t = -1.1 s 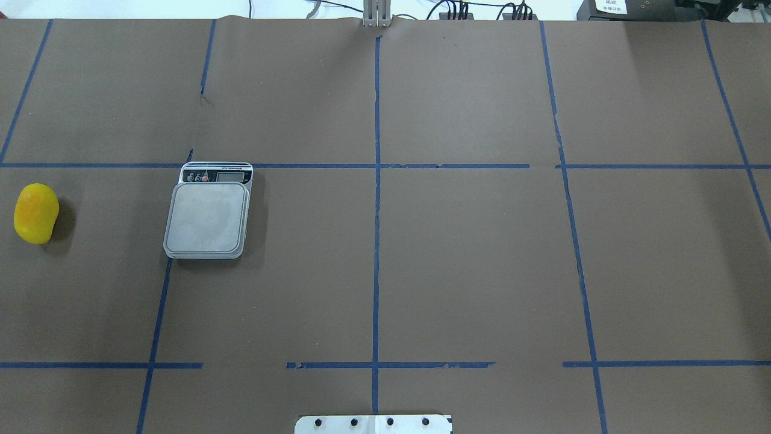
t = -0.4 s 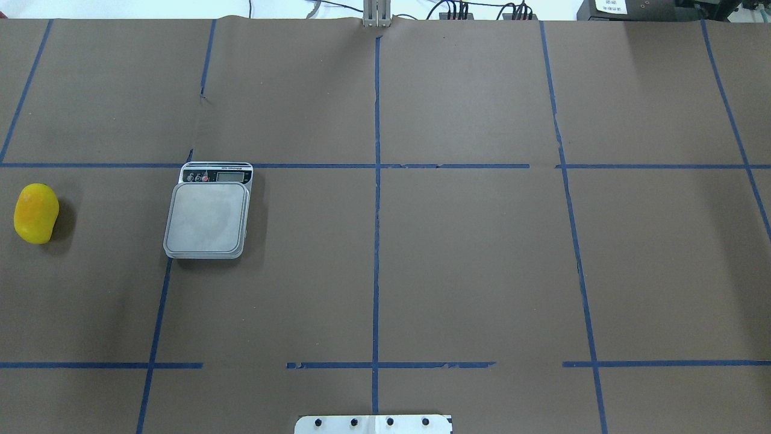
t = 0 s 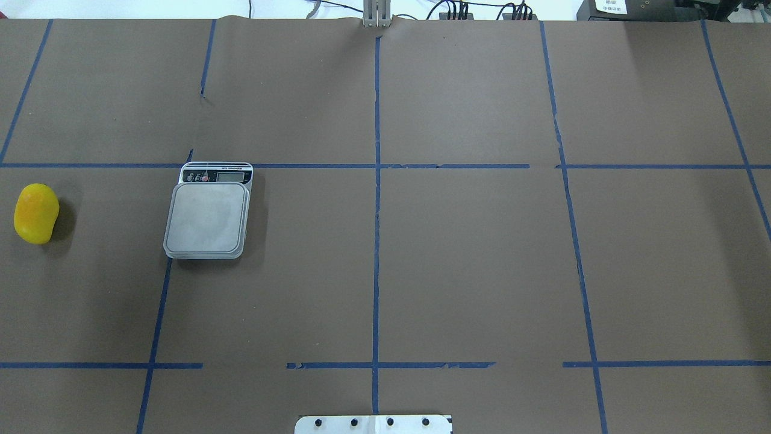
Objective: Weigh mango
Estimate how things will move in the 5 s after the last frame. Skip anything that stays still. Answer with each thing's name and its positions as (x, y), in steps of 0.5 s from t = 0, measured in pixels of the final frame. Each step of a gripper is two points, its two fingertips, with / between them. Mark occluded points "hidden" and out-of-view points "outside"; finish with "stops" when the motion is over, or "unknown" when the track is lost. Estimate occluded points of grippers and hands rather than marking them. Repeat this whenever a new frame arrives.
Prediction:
yellow mango: (36, 213) (36, 213) (36, 213) (35, 213) (34, 205) (85, 196) (149, 187) (181, 198) (193, 205) stops
robot's left gripper: outside outside/(23, 182) (1, 202)/(46, 201) (9, 215)/(53, 215) (23, 209)/(53, 210) (44, 184)/(78, 183) (139, 190)/(171, 187) (171, 205)/(201, 204) (173, 207)/(209, 206) (112, 157)/(160, 157) outside

